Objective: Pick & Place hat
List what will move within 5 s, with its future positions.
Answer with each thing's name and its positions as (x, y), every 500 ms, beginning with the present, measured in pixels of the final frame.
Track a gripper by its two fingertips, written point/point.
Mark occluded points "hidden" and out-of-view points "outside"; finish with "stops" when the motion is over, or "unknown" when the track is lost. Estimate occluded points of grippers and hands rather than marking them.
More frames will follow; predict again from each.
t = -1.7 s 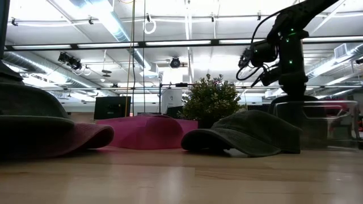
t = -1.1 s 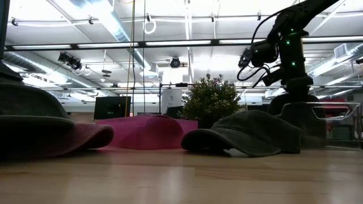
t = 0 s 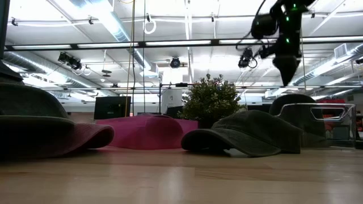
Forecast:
robot's left gripper: outside outside outside (82, 37)/(82, 22) (23, 70)/(25, 56) outside outside outside (0, 89)/outside (10, 90)/(7, 77) outside
robot's right gripper: (286, 84)/(289, 80) (261, 39)/(267, 51) (247, 22)/(252, 36) (236, 33)/(241, 48) (232, 33)/(236, 50) (232, 31)/(235, 48) (227, 27)/(231, 45) stops

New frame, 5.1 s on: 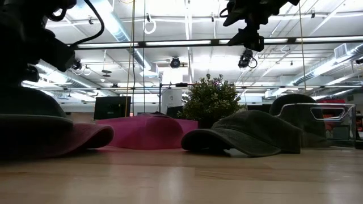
dark green baseball cap: (26, 113) (32, 82) (76, 48) (137, 28) (152, 10) (167, 41) (169, 41) (172, 43) (173, 43) (172, 41) (171, 39)
robot's left gripper: outside outside (75, 7)/(75, 6) (119, 4)/(119, 4) outside (157, 19)/(157, 20) (158, 21)/(158, 21) (161, 23)/(161, 24) (162, 25)/(163, 25) (163, 21)/(166, 25) (154, 7)/(163, 17)
robot's right gripper: (225, 27)/(229, 45) (225, 27)/(229, 44) (228, 9)/(230, 31) outside outside outside outside/(191, 14) (193, 6)/(193, 16) (192, 13)/(192, 16) (193, 15)/(193, 16) (198, 15)/(198, 15)

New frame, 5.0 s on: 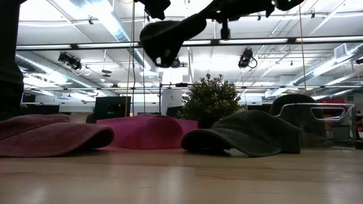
dark green baseball cap: (171, 39) (225, 42) (276, 51) (293, 70) (290, 81) (293, 77) (298, 69) (298, 86) (298, 102) (296, 112) (293, 118)
robot's left gripper: (154, 7)/(163, 17) (150, 7)/(158, 16) (152, 17)/(160, 24) (152, 17)/(161, 24) (152, 17)/(161, 24) (153, 19)/(162, 25) (153, 19)/(162, 26) (153, 19)/(162, 25) (153, 19)/(162, 26) (155, 22)/(164, 27) (156, 22)/(165, 28)
robot's right gripper: (198, 15)/(198, 15) (255, 10)/(255, 10) (303, 8)/(303, 8) (304, 32)/(304, 32) (296, 41)/(296, 41) (298, 38)/(298, 38) (319, 25)/(319, 25) (321, 56)/(321, 56) (303, 71)/(303, 71) (289, 95)/(289, 95) (283, 101)/(283, 101)

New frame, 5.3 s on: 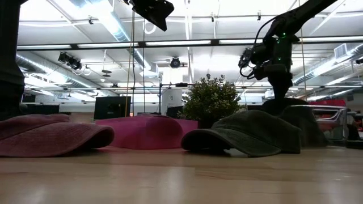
dark green baseball cap: (245, 134) (245, 134) (245, 134) (245, 134) (245, 134) (245, 135) (246, 136) (247, 124) (251, 63) (238, 16) hidden
robot's left gripper: (156, 22)/(165, 28) (158, 24)/(166, 29) (158, 25)/(166, 30) (160, 29)/(168, 33) (162, 33)/(168, 36) (162, 32)/(168, 35) (162, 32)/(168, 35) (162, 32)/(167, 36) (161, 32)/(168, 35) (182, 17)/(193, 9) outside
robot's right gripper: (278, 102)/(278, 102) (278, 98)/(282, 100) (274, 67)/(280, 72) (272, 27)/(277, 44) (248, 61)/(257, 77) (241, 100)/(254, 111) (240, 122)/(254, 129) (248, 124)/(249, 125) (251, 55)/(251, 55) outside outside

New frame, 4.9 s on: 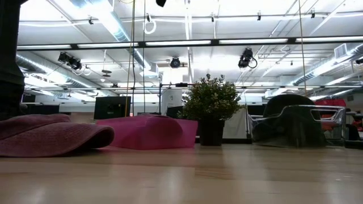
dark green baseball cap: hidden hidden hidden hidden hidden hidden hidden hidden (190, 7) (191, 18) (193, 27)
robot's right gripper: outside outside outside outside outside outside outside outside outside outside/(212, 7) outside/(206, 7)

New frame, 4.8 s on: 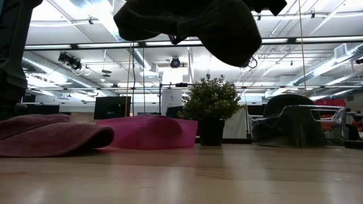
dark green baseball cap: (191, 25) (195, 29) (214, 31) (247, 36) (272, 50) (287, 71) (293, 86) (293, 96) (294, 108) (294, 117) (294, 118)
robot's left gripper: outside outside (193, 10)/(190, 0) (184, 22)/(183, 11) (172, 8)/outside (168, 0)/outside (167, 2)/outside (167, 2)/outside (165, 7)/outside stops
robot's right gripper: outside/(209, 12) outside outside outside (276, 16)/(276, 17) (284, 41)/(284, 41) (282, 56)/(282, 56) (279, 66)/(279, 66) (279, 79)/(279, 79) (278, 98)/(278, 98) (282, 105)/(284, 106)

